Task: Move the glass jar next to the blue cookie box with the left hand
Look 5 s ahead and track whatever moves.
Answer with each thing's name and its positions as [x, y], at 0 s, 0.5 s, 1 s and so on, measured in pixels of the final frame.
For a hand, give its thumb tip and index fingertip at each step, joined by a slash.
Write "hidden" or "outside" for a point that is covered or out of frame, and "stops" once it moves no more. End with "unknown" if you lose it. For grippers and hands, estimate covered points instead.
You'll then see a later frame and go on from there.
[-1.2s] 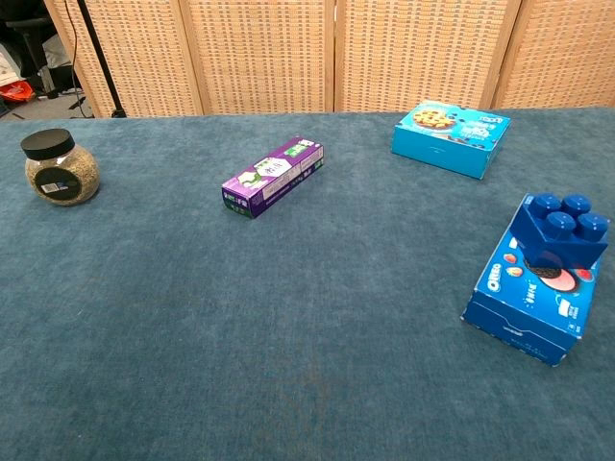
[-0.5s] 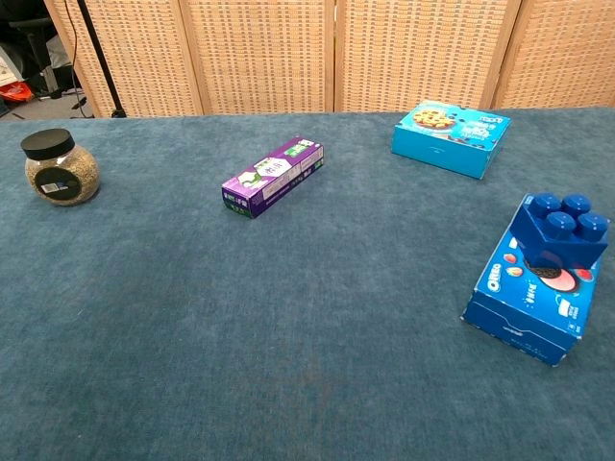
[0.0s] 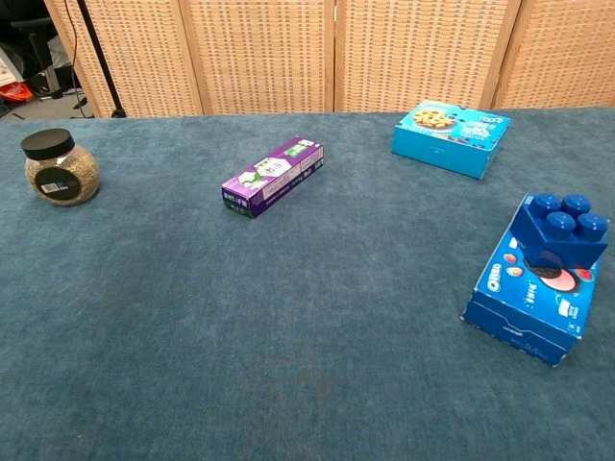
glass jar with black lid: [61, 168] [61, 168] [61, 170] [71, 180] [100, 197] [157, 210] [222, 225] [272, 241] [285, 246] stops
left robot hand: outside [2, 108]/[27, 103] [21, 141]/[55, 132] [32, 157]/[63, 141] [55, 172]/[95, 154] [106, 186]/[150, 166] [169, 200]/[215, 178] [222, 203]/[266, 171] [224, 195]/[260, 126] [208, 215]/[251, 107] [222, 262]/[291, 146]

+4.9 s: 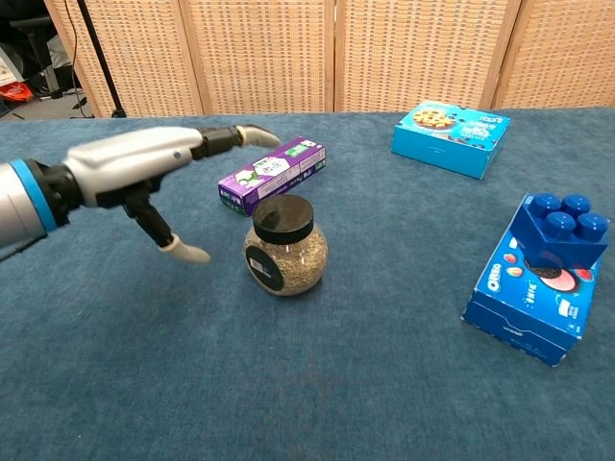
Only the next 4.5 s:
glass jar with black lid: [285, 246] [285, 246] [303, 219] [304, 201] [301, 197] [308, 196] [340, 192] [368, 185] [381, 181] [381, 181]
left robot hand: [209, 259]/[280, 143] [271, 273]/[334, 159] [306, 250]/[364, 151] [310, 231]/[368, 139] [272, 217]/[337, 130] [270, 213]/[333, 131] [309, 217]/[370, 134] [345, 211]/[400, 127] [364, 195]/[420, 104] [333, 158]/[393, 54]

